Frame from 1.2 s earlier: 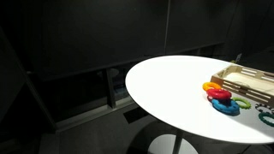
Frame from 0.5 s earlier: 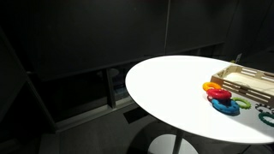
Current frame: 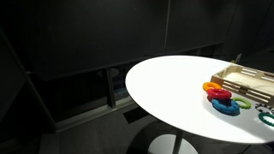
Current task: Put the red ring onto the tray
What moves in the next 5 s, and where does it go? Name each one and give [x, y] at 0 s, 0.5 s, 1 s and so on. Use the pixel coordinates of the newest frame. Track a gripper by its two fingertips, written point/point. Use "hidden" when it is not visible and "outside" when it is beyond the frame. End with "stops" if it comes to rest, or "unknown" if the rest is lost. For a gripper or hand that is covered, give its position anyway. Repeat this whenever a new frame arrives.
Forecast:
gripper: outside outside outside [264, 27]/[259, 23] [248, 45]/[240, 42] [230, 63]/[221, 63] [225, 73]/[215, 75] [223, 75]/[214, 77] [218, 85]/[208, 88] [219, 92]/[209, 96] [216, 96]/[211, 99]

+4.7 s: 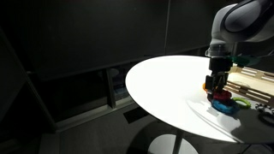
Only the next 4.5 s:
red ring: [219, 94] [217, 93] [219, 82] [224, 75] [230, 76] [237, 78] [240, 80] [238, 81] stops
gripper: [218, 95]/[210, 99] [214, 95]/[211, 96] [214, 83]/[211, 84] [222, 71]/[218, 71] [232, 68]/[228, 67] [237, 75]/[233, 74] [240, 78]/[230, 77] [245, 75]/[231, 73] [251, 63]/[239, 63] [260, 46]/[251, 47]

